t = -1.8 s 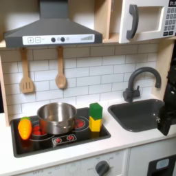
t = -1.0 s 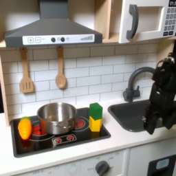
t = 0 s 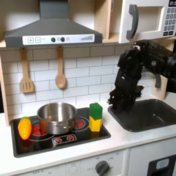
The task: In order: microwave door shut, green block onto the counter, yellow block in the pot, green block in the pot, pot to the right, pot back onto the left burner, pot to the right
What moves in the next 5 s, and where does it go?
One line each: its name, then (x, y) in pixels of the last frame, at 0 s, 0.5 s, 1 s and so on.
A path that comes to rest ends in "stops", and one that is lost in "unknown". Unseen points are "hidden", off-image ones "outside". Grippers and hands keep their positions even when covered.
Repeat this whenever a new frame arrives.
gripper: (122, 109) (113, 94) (100, 76) (88, 60) (79, 54) (71, 48) (67, 43) (67, 40) (66, 40) (63, 39) (68, 46)

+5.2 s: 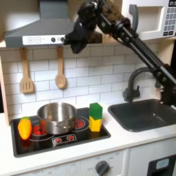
white microwave door: (148, 19) (148, 19) (148, 19) (148, 19) (148, 19) (148, 19) (147, 19) (145, 18) (143, 18) stops
gripper: (75, 48) (91, 59) (112, 71) (143, 73) (151, 68) (145, 62) (137, 60) (133, 57) (127, 54) (126, 52) (125, 58)

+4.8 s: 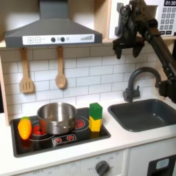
green block: (96, 111) (96, 111) (96, 111) (96, 111) (96, 111) (96, 111) (96, 111) (96, 111) (96, 111) (96, 111) (103, 113)
gripper: (126, 55) (123, 67) (115, 79) (107, 85) (96, 92) (96, 96) (88, 102) (83, 104) (80, 109) (79, 111) (87, 111)

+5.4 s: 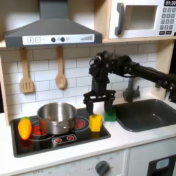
green block: (110, 115) (106, 116) stops
yellow block: (95, 123) (95, 123) (95, 123) (95, 123) (96, 123) (96, 123) (97, 122) (97, 112) (83, 106) (69, 99) (60, 105)
gripper: (98, 110) (101, 111) (99, 113) (97, 118) (96, 123) (96, 124) (97, 122) (98, 111) (86, 99) (69, 97) (57, 101)

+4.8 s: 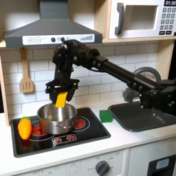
yellow block: (61, 99) (58, 114) (61, 118) stops
gripper: (60, 99) (57, 103) (59, 105) (82, 102) (106, 102) (112, 102) (112, 102) (109, 102) (107, 105) (107, 110) (107, 114)

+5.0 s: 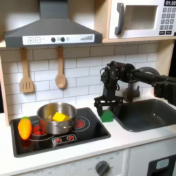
green block: (106, 116) (106, 116) (106, 116) (108, 113) (109, 110) (104, 105) (95, 99) (85, 94) (70, 98) (63, 103) (60, 106)
gripper: (107, 114) (106, 116) (105, 116) (105, 117) (106, 115) (106, 104) (96, 96) (82, 92) (66, 97) (59, 102) (57, 105)

